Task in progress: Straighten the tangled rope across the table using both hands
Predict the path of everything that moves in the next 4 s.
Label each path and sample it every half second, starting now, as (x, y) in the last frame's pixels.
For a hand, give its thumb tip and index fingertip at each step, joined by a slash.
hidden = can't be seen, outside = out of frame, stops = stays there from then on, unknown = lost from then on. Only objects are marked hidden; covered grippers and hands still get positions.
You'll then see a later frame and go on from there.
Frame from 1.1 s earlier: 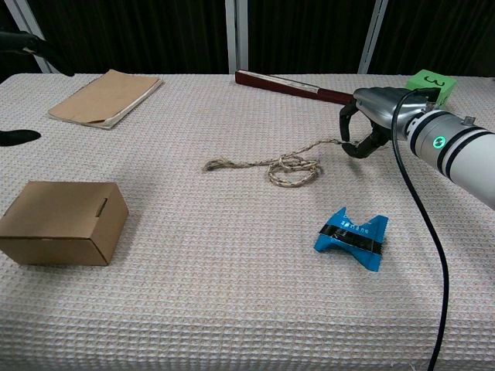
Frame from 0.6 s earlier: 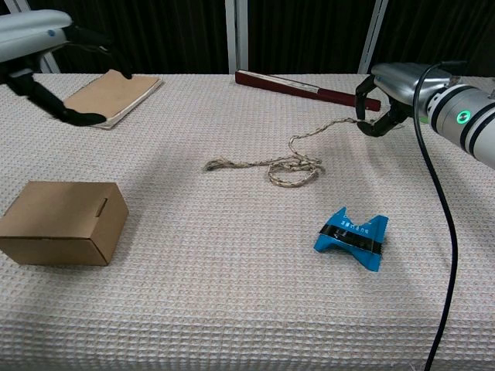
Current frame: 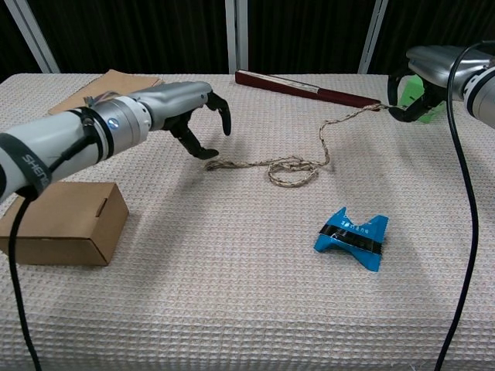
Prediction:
beige twisted rope: (308, 152) (311, 153) (312, 153) (311, 151) (261, 116) (240, 138) (243, 150) (244, 155) (244, 155)
left robot hand: (218, 153)/(227, 134) (231, 163)/(234, 152) (231, 163)/(231, 157) (217, 150)/(217, 145) (76, 117)/(76, 113) (15, 126)/(14, 121) (14, 140)/(12, 135) (20, 141)/(30, 131) outside
right robot hand: (390, 110)/(393, 104) (395, 115)/(398, 111) (401, 117)/(404, 113) (405, 117)/(408, 113) (447, 102)/(451, 97) (465, 128)/(468, 124) (473, 149)/(476, 145) (469, 158)/(464, 138) outside

